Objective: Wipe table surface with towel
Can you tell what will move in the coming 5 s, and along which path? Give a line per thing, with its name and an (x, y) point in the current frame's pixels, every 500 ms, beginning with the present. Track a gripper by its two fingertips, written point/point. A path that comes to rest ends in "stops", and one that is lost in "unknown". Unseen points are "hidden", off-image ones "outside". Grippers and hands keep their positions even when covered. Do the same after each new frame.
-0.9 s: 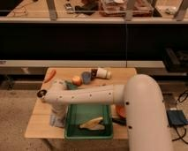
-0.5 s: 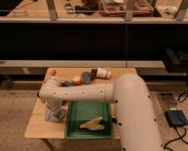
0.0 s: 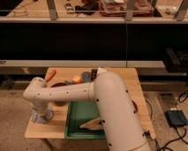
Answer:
grey-blue towel: (42, 116) (48, 122) (55, 121) (54, 116) (42, 117) (40, 124) (50, 124) (56, 120) (49, 115) (48, 122) (51, 130)
robot's right gripper: (44, 112)/(44, 113) (46, 119)/(45, 120) (59, 117)/(59, 118) (58, 111)/(57, 112) (42, 112)/(42, 113) (40, 120)/(40, 121) (55, 121)/(55, 122) (61, 116)/(60, 117) (50, 111)/(50, 112) (44, 117)/(43, 119) (52, 125)/(51, 126)

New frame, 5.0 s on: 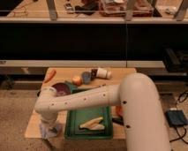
grey-blue towel: (51, 130) (55, 121) (50, 115) (43, 119) (46, 129) (55, 125) (51, 125) (47, 125) (46, 126) (55, 124) (55, 115)
robot's right gripper: (52, 125)/(51, 126) (56, 115)/(55, 117) (52, 111)/(52, 112) (44, 114)/(44, 115) (47, 123)/(46, 125) (58, 119)/(57, 120) (58, 110)/(57, 111) (48, 111)/(48, 112) (48, 122)/(47, 123) (61, 119)/(60, 121) (60, 111)/(60, 112)

